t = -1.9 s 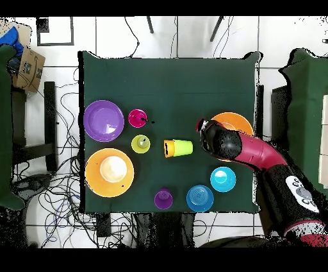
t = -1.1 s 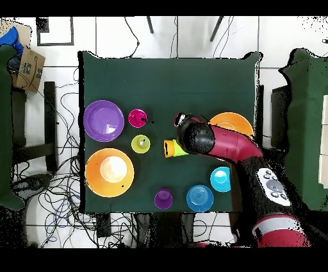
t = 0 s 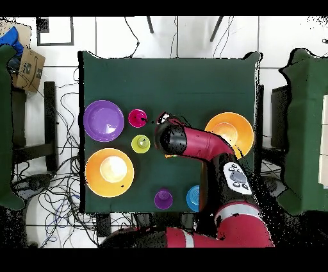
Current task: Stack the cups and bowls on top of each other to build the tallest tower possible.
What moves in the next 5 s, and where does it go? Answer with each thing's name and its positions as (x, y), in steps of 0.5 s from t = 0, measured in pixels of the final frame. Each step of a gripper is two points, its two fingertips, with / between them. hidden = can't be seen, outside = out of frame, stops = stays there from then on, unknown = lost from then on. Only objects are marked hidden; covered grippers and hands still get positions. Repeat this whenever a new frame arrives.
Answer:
gripper: (169, 115)/(178, 120) (168, 115)/(176, 120) (170, 115)/(178, 120) (171, 116)/(180, 121) (167, 116)/(175, 122) (158, 115)/(166, 121) (149, 115)/(157, 122) (145, 115)/(152, 122) (142, 119)/(149, 126) (144, 124)/(151, 131) (147, 125)/(153, 132)

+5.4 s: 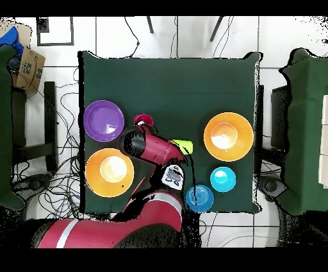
pink cup: (143, 123) (144, 116) (144, 114) (143, 114) (139, 118) (136, 123) (135, 126) (150, 124) (179, 123) (197, 120) (195, 114)
gripper: (149, 123)/(155, 130) (151, 119)/(152, 119) (152, 117)/(152, 117) (151, 117)/(151, 117) (146, 122)/(146, 122) (144, 129)/(144, 129) (144, 131)/(144, 131) (159, 129)/(159, 129) (187, 129)/(187, 129) (205, 125)/(205, 125) (202, 119)/(202, 119)

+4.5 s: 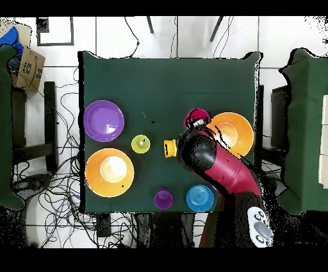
pink cup: (197, 120) (195, 114) (190, 115) (185, 116) (192, 113) (204, 110) (215, 108) (223, 106) (226, 101) (226, 91) (215, 85)
gripper: (205, 125)/(205, 125) (202, 119)/(202, 119) (196, 120)/(196, 120) (192, 120)/(192, 120) (199, 116)/(199, 116) (213, 114)/(213, 114) (224, 113)/(224, 113) (231, 110)/(231, 110) (235, 104)/(235, 104) (235, 94)/(235, 94) (222, 90)/(222, 90)

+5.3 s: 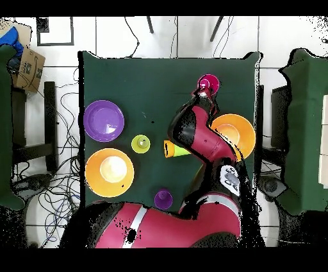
pink cup: (208, 85) (203, 88) (197, 97) (196, 106) (196, 112) (199, 113) stops
gripper: (215, 90)/(215, 90) (210, 93)/(210, 93) (203, 103)/(203, 103) (199, 113)/(199, 113) (203, 117)/(203, 117) (207, 111)/(211, 120) (208, 110)/(212, 118) (209, 107)/(213, 115) (208, 105)/(212, 114) (200, 112)/(204, 122) (194, 119)/(198, 129)

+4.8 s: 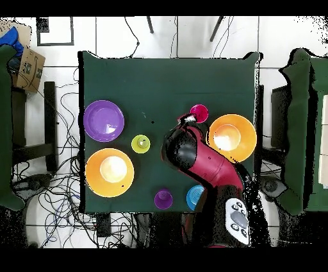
gripper: (196, 115)/(200, 125) (187, 126)/(192, 135) (177, 138)/(182, 146) (171, 150)/(176, 158) (172, 153)/(178, 161) (183, 157)/(189, 166) (201, 155)/(207, 163) (211, 153)/(217, 161) (214, 159)/(220, 166) (212, 161)/(218, 168) (207, 165)/(214, 171)

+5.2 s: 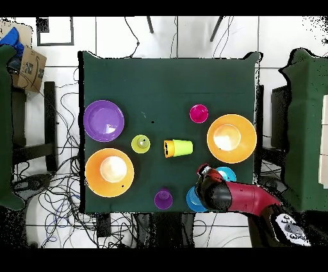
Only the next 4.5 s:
darker blue cup: (200, 199) (200, 199) (198, 202) (197, 206) stops
gripper: (206, 166)/(213, 172) (202, 170)/(209, 176) (197, 179)/(204, 185) (199, 188)/(206, 193) (209, 192)/(217, 198) (226, 193)/(233, 201) (222, 183)/(229, 191) (212, 177)/(220, 184) (207, 176)/(215, 183) (207, 169)/(215, 175)

